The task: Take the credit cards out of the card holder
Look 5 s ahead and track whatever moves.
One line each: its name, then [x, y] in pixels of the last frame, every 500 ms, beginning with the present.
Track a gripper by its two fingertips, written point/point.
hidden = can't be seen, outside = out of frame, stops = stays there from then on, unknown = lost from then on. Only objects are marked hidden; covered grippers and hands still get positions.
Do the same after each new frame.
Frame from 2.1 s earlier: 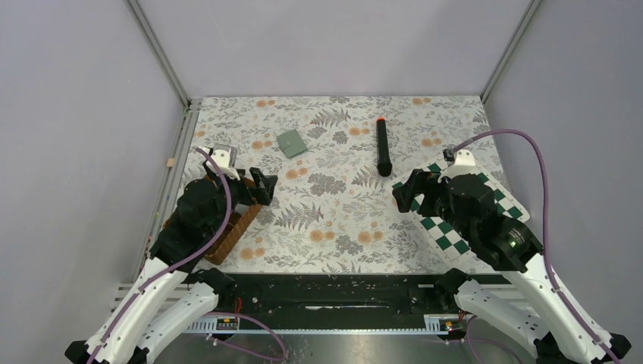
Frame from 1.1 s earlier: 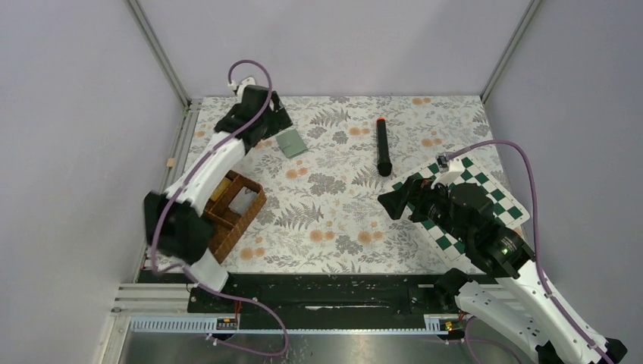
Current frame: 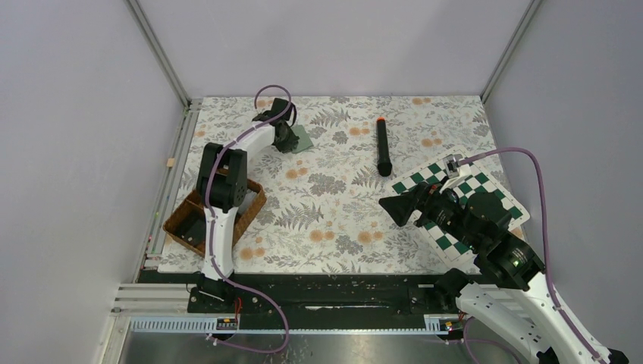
green card holder: [298, 139] [301, 142] [333, 209] [335, 234] [335, 235] [335, 235] [336, 236] stops
robot's left gripper: [291, 149]/[293, 147] [296, 152]/[296, 152] [320, 213]/[320, 213] [318, 241]/[329, 240] [326, 227]/[338, 228] [326, 229]/[336, 230] [328, 231]/[334, 231] [330, 231]/[333, 231] [334, 235]/[336, 235] [333, 235]/[334, 235] [330, 233]/[342, 234]
robot's right gripper: [379, 199]/[399, 193] [381, 198]/[402, 194] [384, 208]/[407, 205] [380, 229]/[396, 229] [373, 234]/[379, 234] [371, 230]/[377, 230] [356, 229]/[365, 231] [351, 233]/[360, 234] [348, 237]/[355, 239] stops

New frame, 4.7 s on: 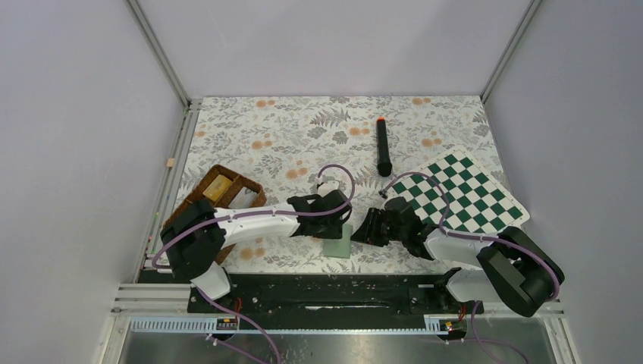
robot's left gripper: [330, 233]/[339, 233] [328, 235]/[338, 236] [333, 235]/[334, 235] [325, 231]/[326, 231] [314, 237]/[317, 237] [320, 231]/[325, 230] [342, 234]/[345, 234] [320, 242]/[322, 241] [322, 239]/[324, 239] [319, 239]/[321, 238] [308, 238]/[310, 237]
robot's right gripper: [351, 237]/[356, 239] [351, 237]/[356, 239] [346, 237]/[352, 239] [356, 237]/[356, 237] [356, 231]/[358, 231] [358, 227]/[367, 227] [356, 230]/[364, 231] [342, 236]/[360, 234] [329, 243]/[351, 234] stops

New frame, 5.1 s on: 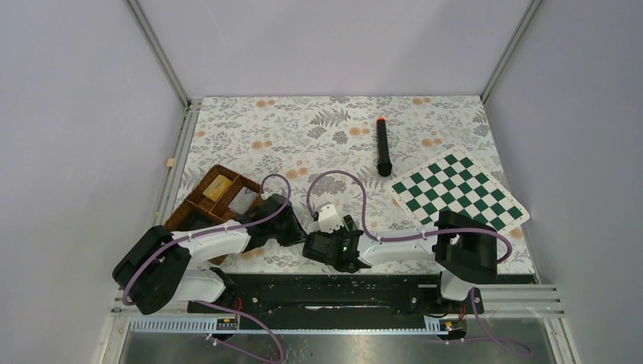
robot's left gripper: [306, 238]/[308, 237] [301, 238]/[303, 236] [304, 240]/[308, 238] [303, 232]/[309, 230] [302, 232]/[308, 230] [302, 232]/[308, 230] [311, 237]/[323, 235] [324, 234]/[340, 234] [327, 233]/[329, 233] [325, 235]/[326, 235] [325, 240]/[325, 240]
robot's right gripper: [330, 247]/[352, 236] [333, 249]/[350, 239] [341, 241]/[341, 241] [334, 250]/[349, 239] [337, 248]/[342, 244] [342, 241]/[342, 241] [344, 241]/[344, 241] [350, 241]/[350, 241] [354, 239]/[354, 239] [344, 246]/[365, 235] [330, 257]/[351, 238]

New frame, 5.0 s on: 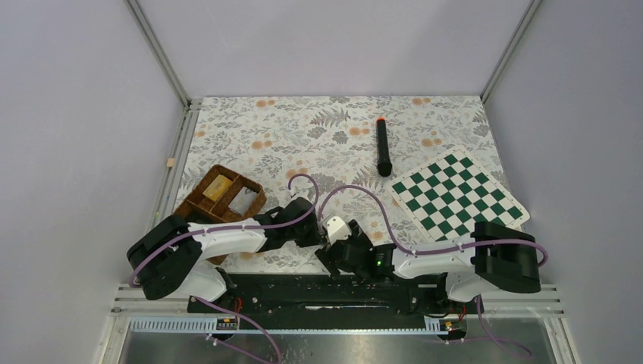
robot's left gripper: [325, 240]/[325, 240] [323, 241]/[323, 241] [321, 241]/[322, 241] [319, 242]/[320, 242] [318, 243]/[318, 243] [304, 239]/[304, 239] [304, 240]/[305, 240] [308, 221]/[312, 220] [314, 237]/[316, 237] [328, 233]/[330, 232] [339, 228]/[341, 228]
robot's right gripper: [329, 258]/[351, 239] [337, 249]/[355, 236] [342, 241]/[360, 230] [352, 231]/[369, 223] [349, 229]/[358, 225] [352, 232]/[352, 232] [357, 242]/[357, 242] [356, 241]/[356, 241] [355, 241]/[360, 242] [355, 233]/[360, 233] [342, 237]/[345, 236]

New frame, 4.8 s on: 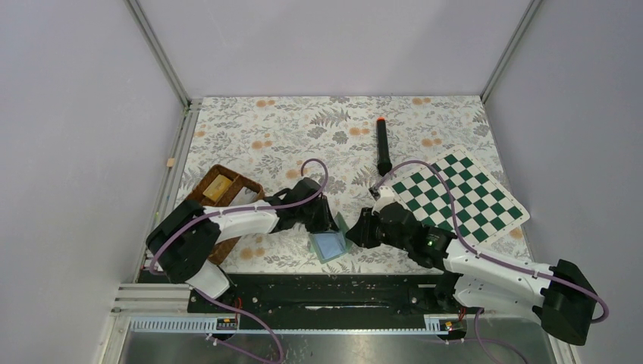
robot's left gripper: [336, 230]/[338, 229] [338, 230]/[340, 229] [324, 231]/[327, 230] [315, 241]/[317, 241] stops
robot's right gripper: [346, 234]/[349, 234] [343, 241]/[346, 240] [350, 243]/[353, 242] [349, 242]/[352, 242] [341, 240]/[355, 238] [329, 248]/[351, 238] [329, 250]/[351, 238] [326, 251]/[347, 239] [331, 248]/[346, 240] [337, 247]/[349, 241] [345, 241]/[353, 239]

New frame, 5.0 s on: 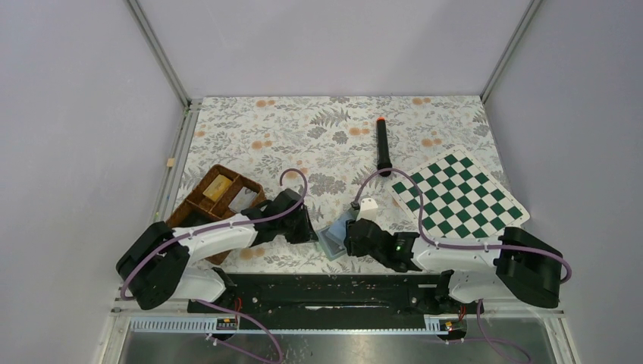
robot's left gripper: [315, 238]/[317, 238] [320, 237]/[323, 236] [330, 234]/[332, 234] [321, 241]/[323, 241] [323, 238]/[324, 238] [328, 238]/[330, 238] [337, 232]/[338, 232] [320, 226]/[321, 226] [313, 240]/[315, 239] stops
robot's right gripper: [345, 241]/[353, 239] [347, 241]/[350, 241] [342, 245]/[344, 246] [341, 246]/[343, 247] [339, 247]/[344, 248] [342, 242]/[353, 243] [345, 240]/[359, 238] [327, 241]/[348, 234] [322, 245]/[346, 234] stops

